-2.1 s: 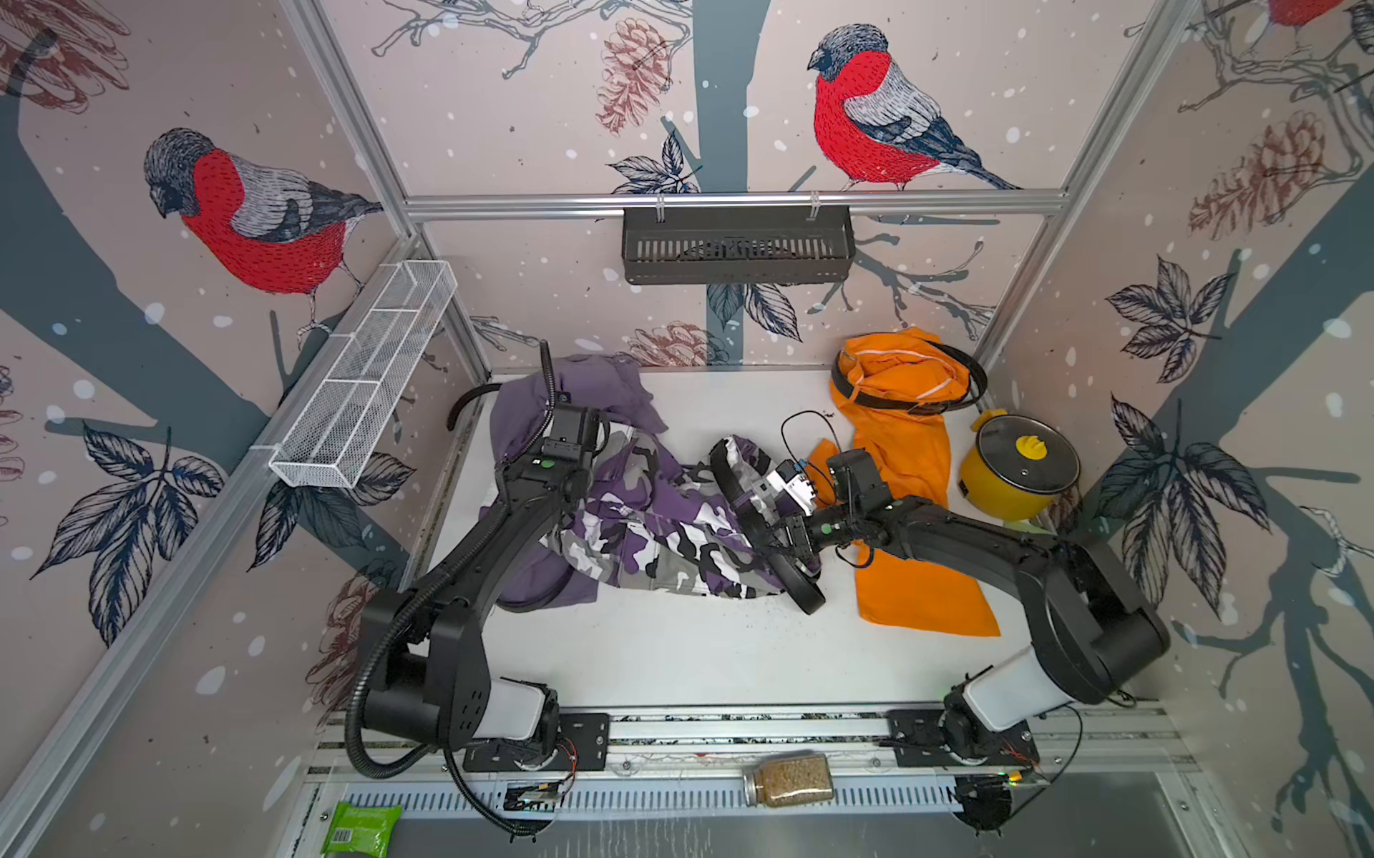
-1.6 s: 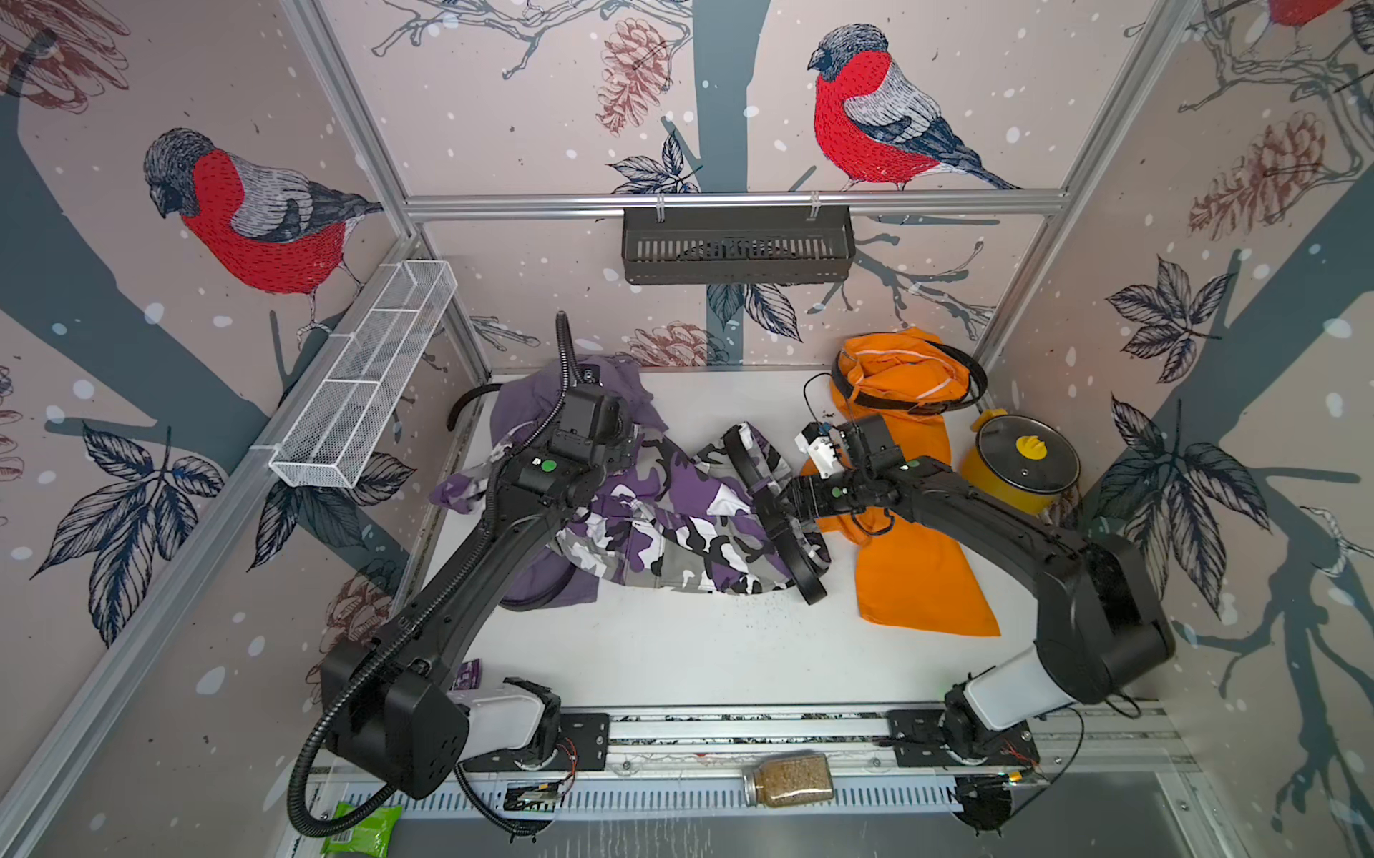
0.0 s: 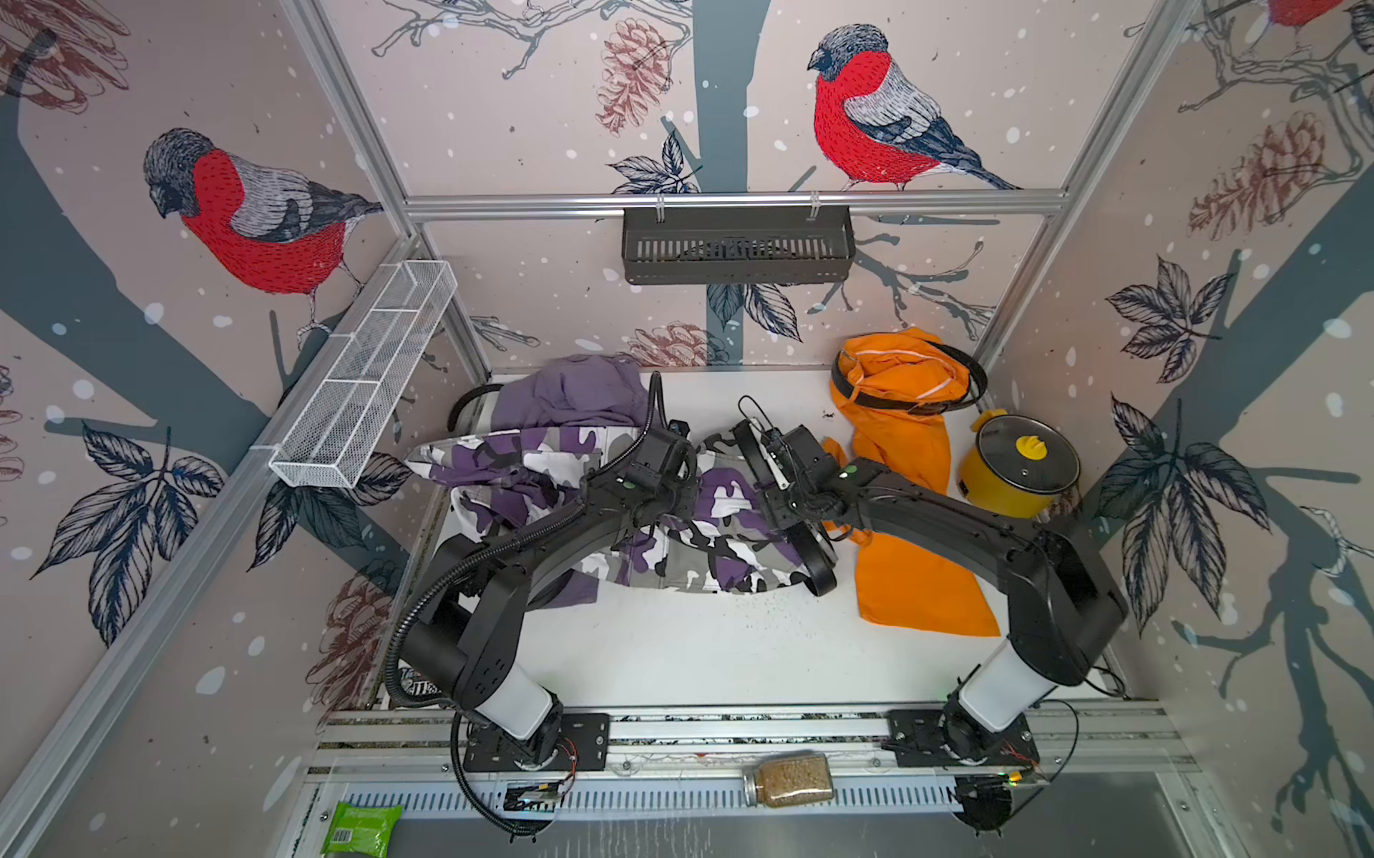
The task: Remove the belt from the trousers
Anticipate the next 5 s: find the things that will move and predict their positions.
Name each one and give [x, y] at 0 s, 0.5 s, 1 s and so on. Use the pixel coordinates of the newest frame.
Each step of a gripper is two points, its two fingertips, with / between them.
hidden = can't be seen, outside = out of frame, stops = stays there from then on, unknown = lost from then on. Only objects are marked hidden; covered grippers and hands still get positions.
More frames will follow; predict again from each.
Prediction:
black belt: [781, 511] [781, 511] [792, 460] [798, 369] [767, 458] [771, 468] [775, 472] [773, 474] [777, 470] [785, 462] [786, 463]
purple camouflage trousers: [638, 511] [638, 511] [644, 498] [671, 477] [648, 513] [648, 515] [648, 515] [648, 515] [645, 516] stops
left gripper: [687, 511]/[676, 515] [687, 502]/[676, 509] [697, 479]/[687, 490] [727, 414]/[720, 436] [673, 495]/[663, 509] [726, 490]/[719, 513] [727, 477]/[719, 503] [710, 474]/[703, 498] [731, 480]/[721, 506] [736, 454]/[727, 474] [738, 462]/[729, 482]
right gripper: [766, 498]/[775, 515] [740, 443]/[751, 436] [759, 410]/[770, 401] [782, 333]/[791, 324] [773, 466]/[781, 479] [787, 483]/[795, 495] [795, 484]/[804, 497] [799, 490]/[808, 503] [806, 484]/[814, 497] [819, 481]/[828, 496] [819, 479]/[827, 494]

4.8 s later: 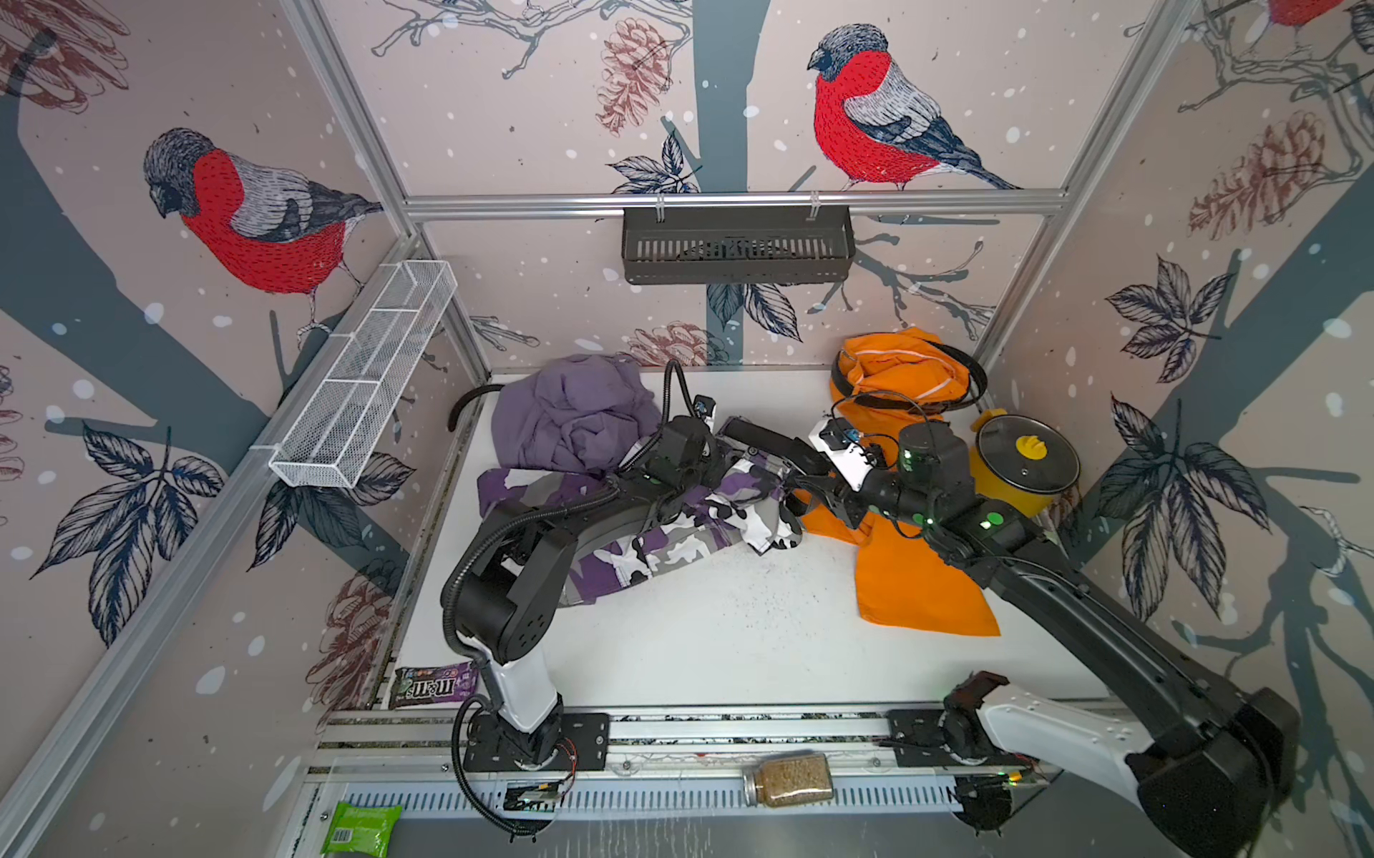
black belt: [786, 463] [788, 463] [789, 468] [785, 475] [778, 497] [777, 500] [772, 502] [767, 503] [763, 500] [759, 497] [754, 489]
left gripper: [732, 457]/[724, 476] [751, 472]/[741, 493] [762, 475]/[750, 495] [768, 481]/[755, 500] [762, 495]/[751, 512] [755, 496]/[744, 513] [751, 495]/[740, 513] [747, 494]/[736, 511] [741, 490]/[731, 508] [735, 486]/[726, 505] [715, 484]/[709, 504]
right gripper: [820, 480]/[829, 495] [816, 476]/[824, 491] [816, 478]/[824, 493] [809, 478]/[818, 493] [790, 492]/[799, 507] [786, 494]/[794, 509] [777, 493]/[786, 508] [772, 493]/[780, 508] [774, 492]/[783, 507] stops

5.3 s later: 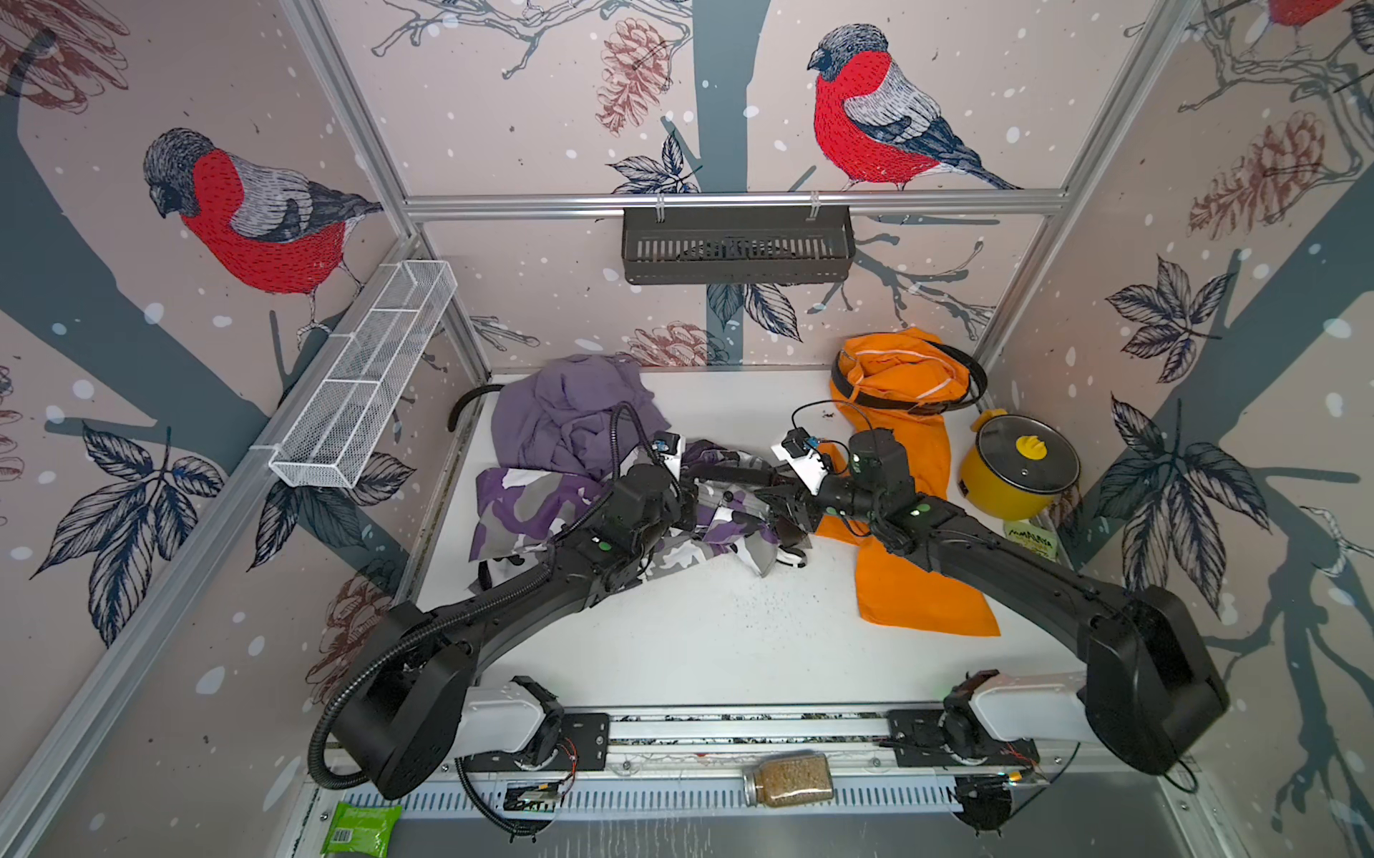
left gripper: [698, 483]/[693, 504] [680, 475]/[677, 496] [680, 470]/[676, 492] [705, 470]/[696, 493] [751, 485]/[737, 509] [785, 490]/[770, 513] [768, 483]/[757, 502] [738, 478]/[729, 493] [736, 472]/[727, 487] [731, 470]/[722, 485] [715, 463]/[707, 478]
right gripper: [788, 489]/[797, 504] [784, 484]/[792, 499] [783, 480]/[791, 495] [786, 479]/[795, 494] [789, 478]/[798, 493] [791, 481]/[800, 496] [793, 496]/[801, 511] [788, 514]/[794, 529] [767, 513]/[773, 528] stops

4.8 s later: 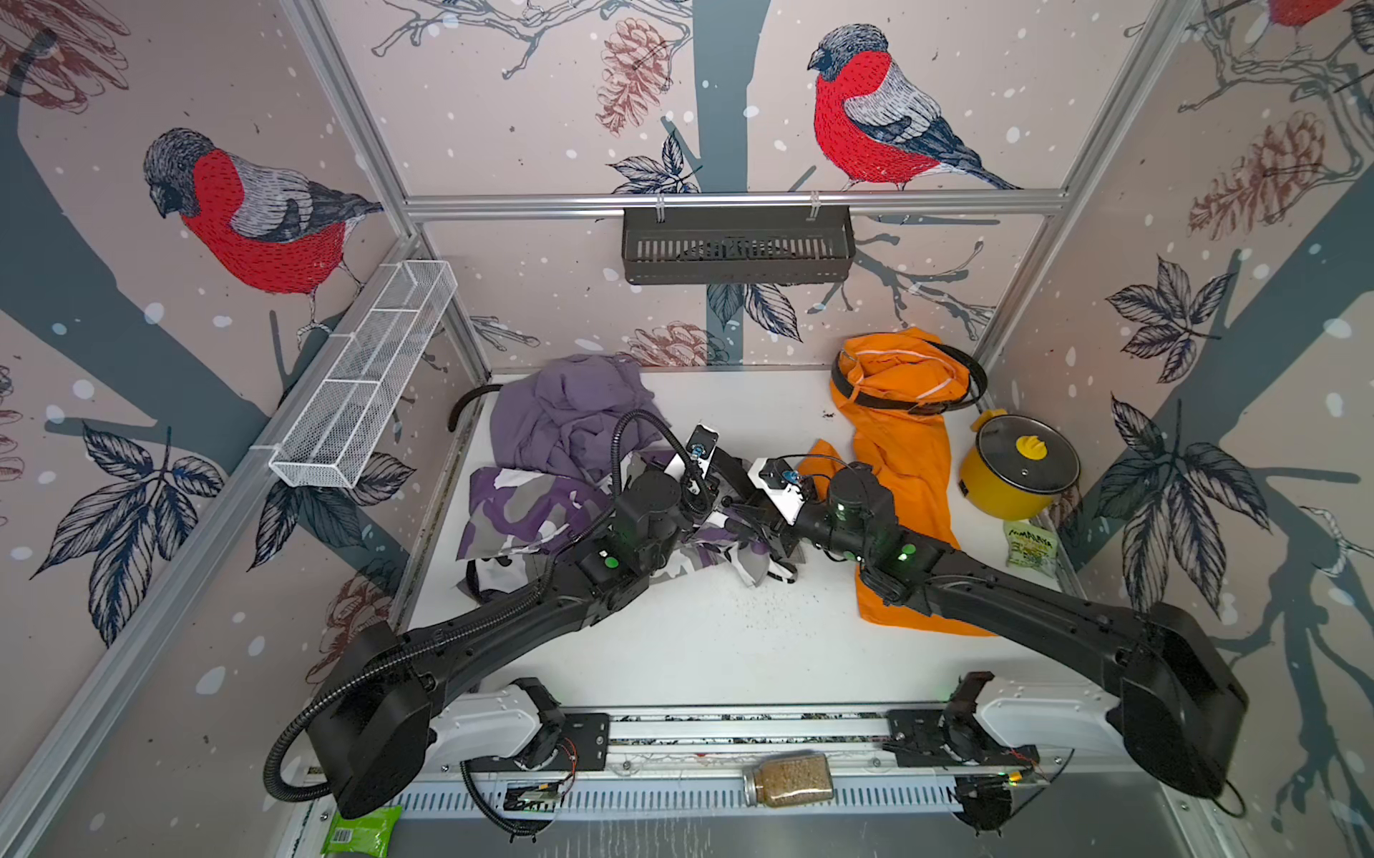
black belt: [749, 495] [741, 484] [724, 478] [694, 469] [678, 463] [687, 435] [698, 429] [717, 472] [748, 490] [774, 506] [779, 517]
left gripper: [726, 468]/[717, 483] [699, 457]/[693, 472] [663, 455]/[659, 470] [610, 447]/[606, 463] [605, 440]/[601, 457] [653, 393]/[650, 414] [661, 412]/[659, 433] [672, 485]/[666, 504] [728, 470]/[719, 491] [775, 463]/[764, 485] [787, 485]/[773, 506]
right gripper: [764, 513]/[771, 528] [774, 506]/[781, 521] [785, 505]/[791, 520] [789, 504]/[796, 519] [792, 500]/[799, 515] [794, 461]/[801, 476] [803, 453]/[809, 468] [811, 448]/[818, 463] [804, 427]/[811, 442] [797, 409]/[804, 424] [789, 403]/[797, 418]

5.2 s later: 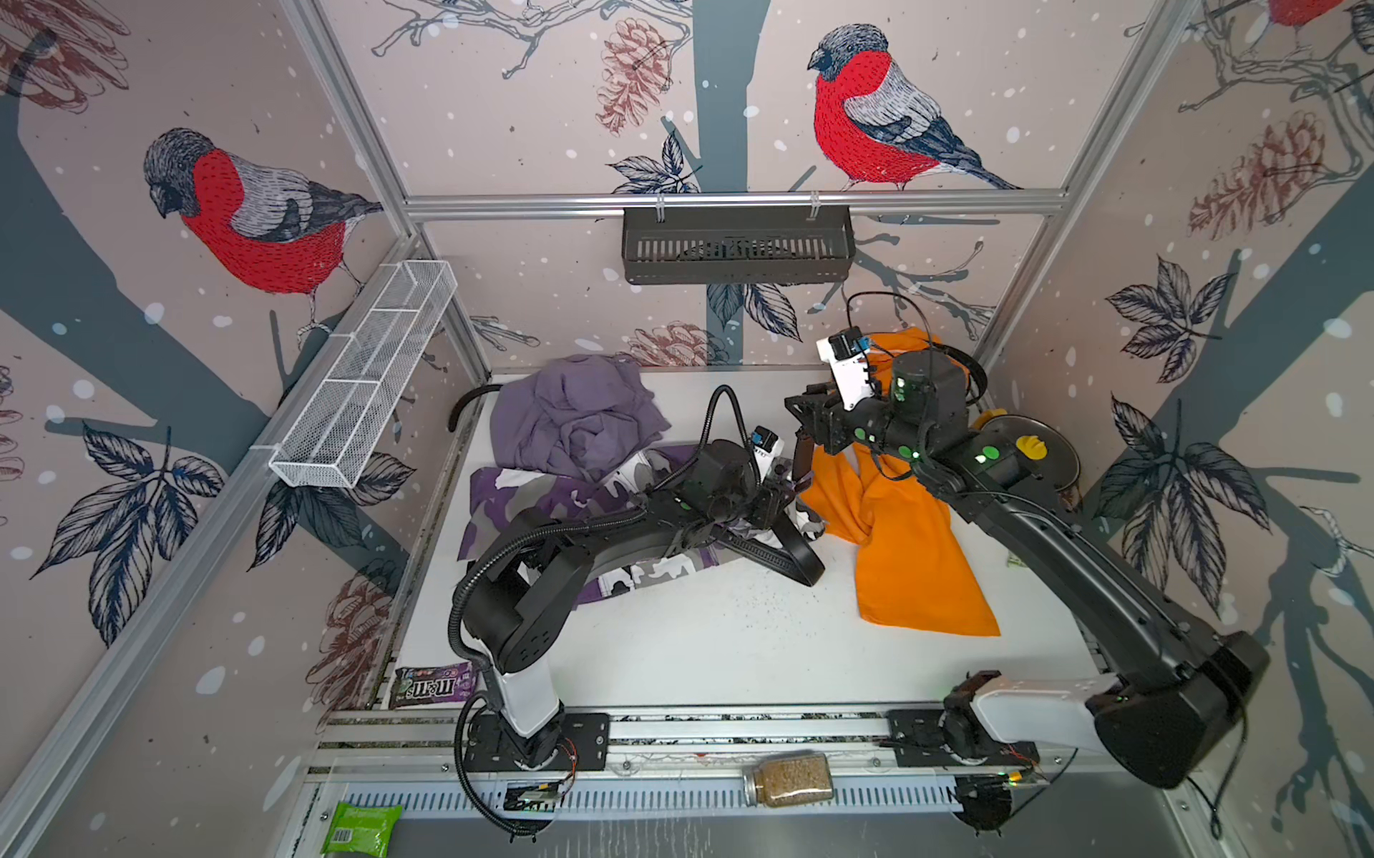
black belt: [781, 521] [772, 513] [758, 519] [734, 541] [713, 556] [702, 487] [702, 472] [710, 487] [709, 473] [696, 458] [665, 416]
purple camouflage trousers: [633, 523] [633, 523] [630, 523] [622, 525] [614, 530] [629, 504] [661, 503] [700, 517] [713, 517] [712, 516] [698, 497]
left gripper: [792, 493]/[777, 515] [773, 493]/[761, 512] [759, 475]/[751, 496] [725, 485]/[721, 510] [685, 513]/[681, 534] [682, 447]/[678, 467] [677, 442]/[673, 461] [664, 468]/[659, 484] [632, 453]/[628, 468] [598, 438]/[594, 453] [540, 365]/[535, 381]
right gripper: [786, 401]/[794, 416] [764, 410]/[774, 425] [754, 418]/[769, 443] [757, 437]/[783, 472] [743, 493]/[754, 511] [761, 408]/[769, 423] [795, 416]/[801, 431] [838, 471]/[842, 486] [864, 464]/[866, 479] [874, 457]/[876, 472] [859, 420]/[862, 436]

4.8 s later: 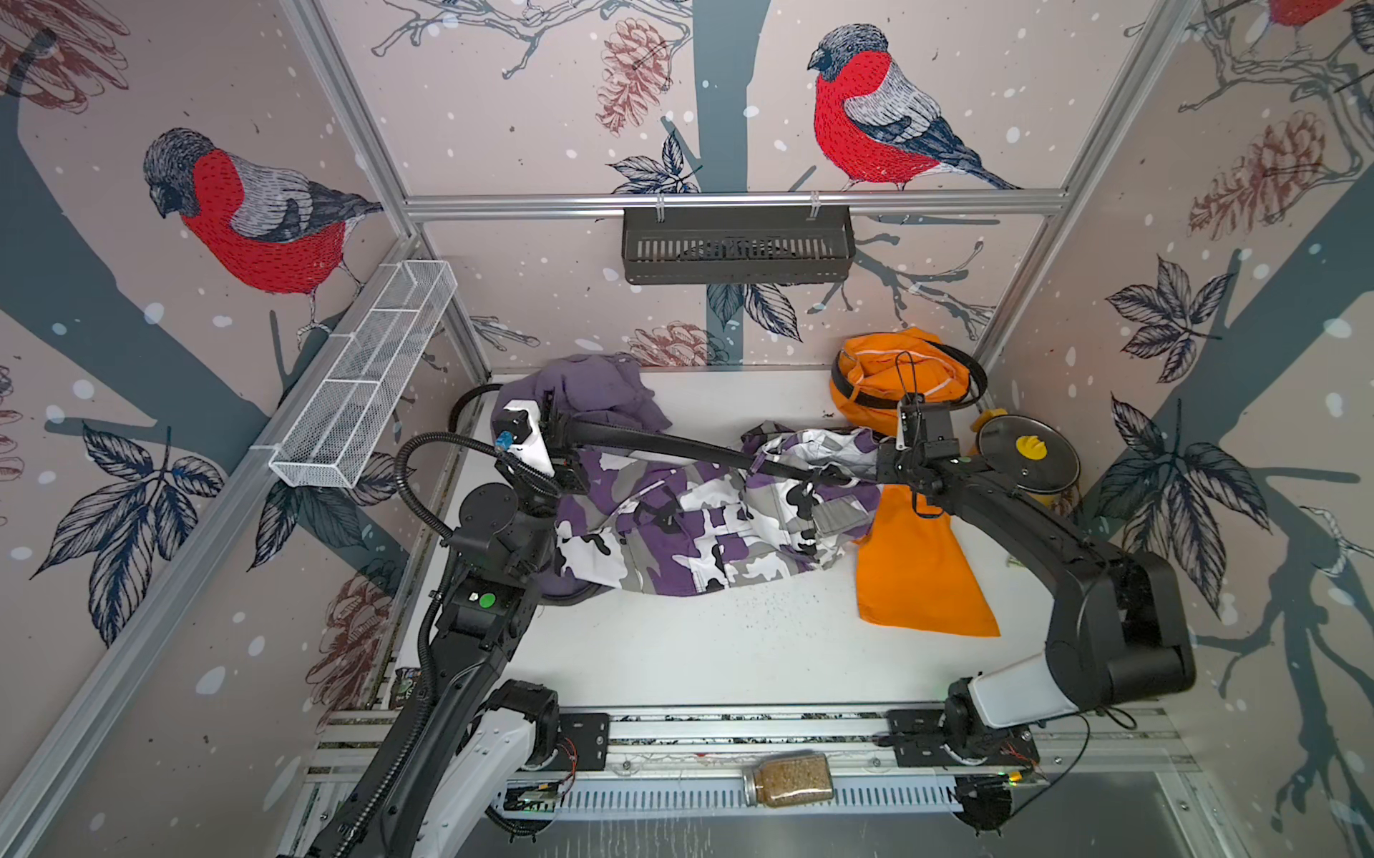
black belt: [687, 450] [639, 376] [671, 416] [683, 485] [697, 491] [692, 491] [691, 487] stops
purple camouflage trousers: [708, 515] [686, 478] [690, 505] [705, 523] stops
left gripper: [573, 427]/[569, 442] [502, 295]/[496, 311] [524, 335]/[518, 351] [551, 447]/[544, 462] [626, 475]/[621, 496] [715, 498]/[701, 518] [723, 502]/[708, 521] [700, 495]/[688, 514] [679, 490]/[670, 508] [708, 490]/[693, 510] [734, 480]/[719, 500]
right gripper: [878, 457]/[880, 472] [837, 377]/[841, 394] [853, 469]/[853, 487] [881, 505]/[879, 520] [886, 496]/[884, 511] [889, 487]/[887, 502] [887, 487]/[885, 502] [885, 482]/[883, 497] stops

